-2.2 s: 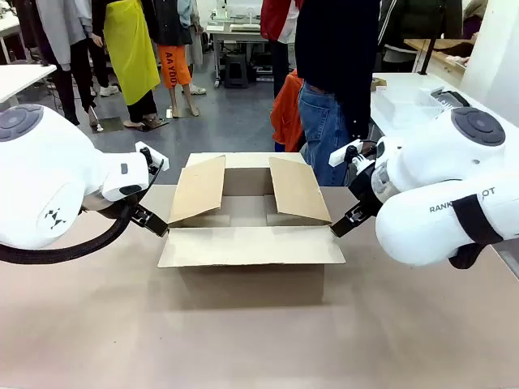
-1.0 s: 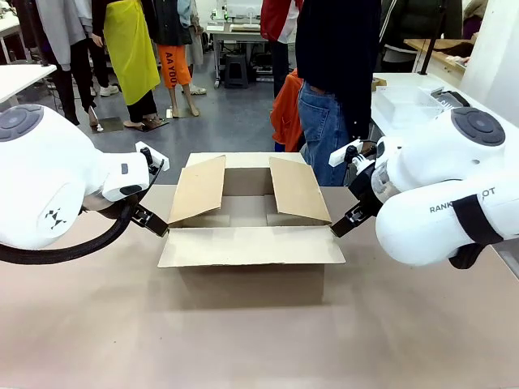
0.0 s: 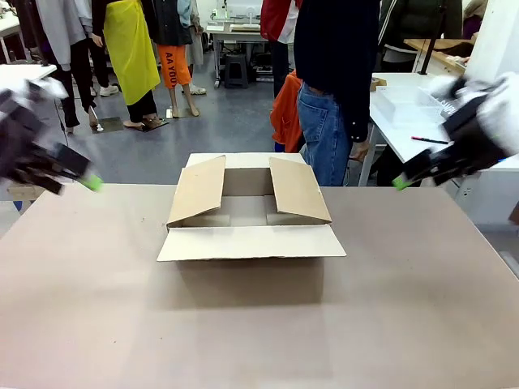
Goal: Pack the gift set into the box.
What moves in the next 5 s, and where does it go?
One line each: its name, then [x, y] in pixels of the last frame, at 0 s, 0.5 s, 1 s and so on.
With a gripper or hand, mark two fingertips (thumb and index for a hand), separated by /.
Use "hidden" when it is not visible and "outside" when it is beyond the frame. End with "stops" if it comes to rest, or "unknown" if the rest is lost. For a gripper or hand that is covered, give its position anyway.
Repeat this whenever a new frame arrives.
hand on the right: outside outside [438, 66]/[452, 65] [437, 92]/[444, 88] [453, 66]/[466, 65] outside [398, 88]/[411, 84] outside outside [405, 83]/[417, 76] outside
robot's left gripper: [103, 193]/[69, 193] outside outside outside [152, 167]/[114, 179] [163, 175]/[126, 185] [194, 189]/[157, 192] [215, 176]/[177, 173] [230, 182]/[192, 175] [235, 192]/[199, 185] [222, 191]/[186, 180]
robot's right gripper: [430, 184]/[395, 188] outside outside outside/[511, 138] [365, 171]/[330, 178] [349, 171]/[316, 182] [327, 176]/[298, 187] [339, 170]/[310, 177] stops

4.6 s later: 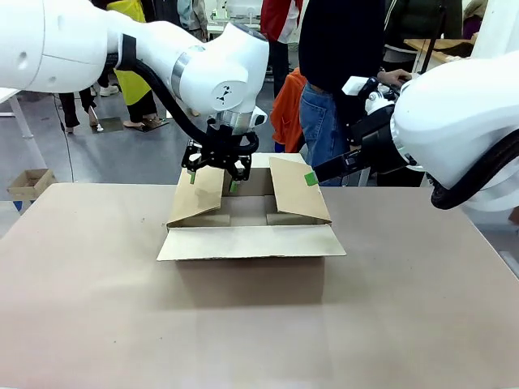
hand on the left: outside outside outside [355, 156]/[345, 160] outside outside [355, 161]/[343, 165] [345, 163]/[334, 164] [335, 165]/[323, 165] [356, 163]/[344, 164] [358, 160]/[345, 160]
hand on the right: [402, 86]/[413, 79] outside outside outside outside outside outside [425, 126]/[433, 131] outside outside outside
robot's left gripper: [232, 191]/[196, 183] [220, 188]/[184, 177] [192, 173]/[154, 162] [148, 176]/[105, 177] [146, 195]/[110, 210] [147, 195]/[110, 206] stops
robot's right gripper: [337, 172]/[308, 179] [337, 172]/[308, 179] [337, 172]/[308, 179] [337, 172]/[308, 179] [337, 172]/[308, 179] [324, 175]/[292, 186] [307, 133]/[270, 154] [305, 133]/[268, 153] [294, 176]/[262, 194] [307, 171]/[277, 188] [319, 155]/[289, 173]

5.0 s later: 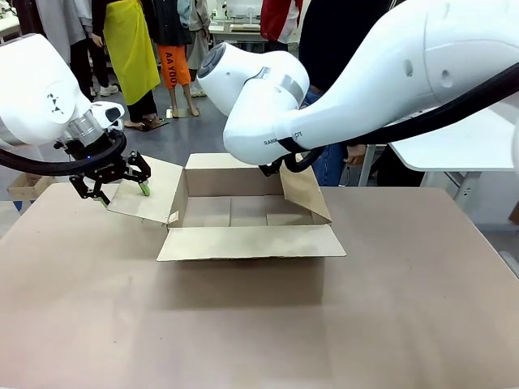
clear plastic tray: hidden hidden hidden hidden hidden hidden [369, 112] [369, 117] [338, 114] [304, 122] [283, 150]
gray zippered pencil case: hidden hidden hidden hidden hidden hidden hidden [357, 106] [330, 101] [296, 109] [274, 141]
small white box: hidden hidden hidden hidden hidden hidden hidden hidden hidden [340, 112] [322, 144]
white marker with black cap: hidden hidden hidden hidden hidden hidden hidden hidden hidden [290, 128] [268, 162]
hand on the left: [358, 160]/[345, 160] outside outside outside outside outside [344, 96]/[347, 119] [334, 104]/[341, 117] [304, 88]/[302, 109] [272, 89]/[259, 115] [251, 116]/[232, 138]
robot's right gripper: [319, 155]/[289, 173] [358, 148]/[322, 163] [391, 169]/[354, 176] [383, 163]/[346, 172] stops

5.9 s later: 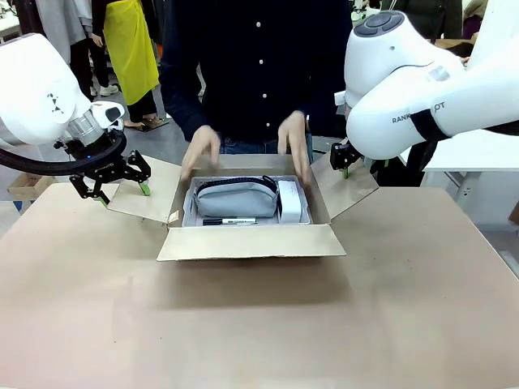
hand on the left: [215, 166]/[183, 180] outside outside outside outside [178, 149]/[171, 164] [192, 166]/[188, 178] [195, 172]/[196, 185] [177, 186]/[182, 206] [170, 209]/[169, 238] [199, 204]/[182, 228]
hand on the right: [281, 156]/[301, 178] [289, 158]/[304, 176] [296, 160]/[307, 175] [304, 162]/[310, 173] [321, 155]/[327, 165] [343, 143]/[355, 156] [316, 153]/[316, 173] [305, 156]/[295, 176] [305, 162]/[307, 178] [300, 171]/[324, 185] [300, 182]/[324, 197]
robot's left gripper: [146, 194]/[109, 206] [143, 174]/[107, 189] [46, 119]/[43, 161] [12, 139]/[21, 184] [11, 125]/[21, 172] stops
robot's right gripper: [384, 164]/[347, 173] [374, 151]/[338, 159] [373, 137]/[337, 140] [373, 137]/[337, 140] [373, 137]/[339, 136] [452, 137]/[436, 106] [476, 153]/[471, 117] [477, 144]/[473, 106] stops

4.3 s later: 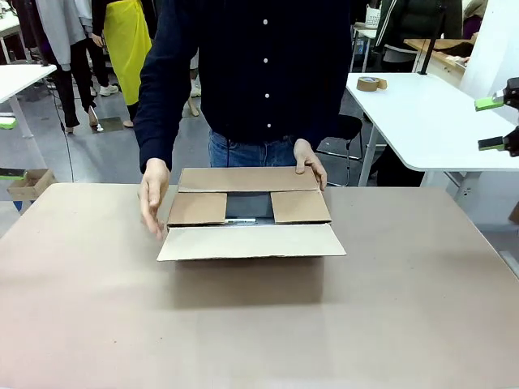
brown cardboard box: [250, 212] [250, 213] [252, 223] [253, 234] stops
hand on the left: [154, 208]/[161, 237] [195, 210]/[181, 239] [207, 195]/[184, 212] [219, 180]/[187, 185] [223, 177]/[192, 185] [224, 176]/[198, 192] stops
hand on the right: [299, 172]/[323, 186] [301, 171]/[325, 184] [298, 198]/[322, 216] [296, 224]/[319, 248] [292, 209]/[313, 231] [289, 183]/[306, 203] [288, 177]/[304, 197] [288, 177]/[304, 196] [288, 177]/[303, 196] outside [289, 177]/[304, 195]
robot's left gripper: [11, 127]/[21, 174] [11, 127]/[21, 174] [11, 127]/[21, 174] [11, 127]/[21, 174] [11, 127]/[21, 174] [92, 140]/[101, 173] [152, 182]/[158, 183] [174, 192]/[174, 181] [222, 225]/[217, 193] [228, 232]/[229, 205] [225, 231]/[226, 206]
robot's right gripper: [477, 145]/[473, 107] [478, 145]/[474, 107] [478, 145]/[474, 107] [478, 145]/[474, 107] [478, 145]/[474, 107] [354, 161]/[343, 139] [319, 178]/[311, 171] [319, 178]/[311, 171] [314, 184]/[309, 183] [269, 192]/[271, 213] [277, 192]/[279, 212]

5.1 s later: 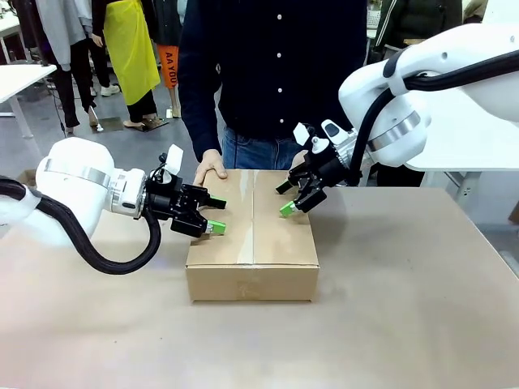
roll of brown tape: hidden hidden hidden hidden hidden hidden hidden hidden [302, 109] [273, 113] [270, 125]
hand on the left: [225, 177]/[198, 192] [225, 177]/[198, 192] [227, 175]/[202, 189] [232, 165]/[221, 172] outside [290, 169]/[275, 169] [291, 155]/[280, 156] [293, 132]/[287, 136] [294, 108]/[295, 115] [250, 64]/[251, 73] [256, 164]/[245, 172]
hand on the right: [289, 177]/[304, 195] [289, 178]/[304, 195] [286, 176]/[301, 191] [274, 167]/[288, 172] outside [343, 86]/[356, 80] [333, 88]/[347, 85] [316, 91]/[332, 93] [299, 94]/[318, 101] [275, 90]/[282, 111] [268, 109]/[277, 124]

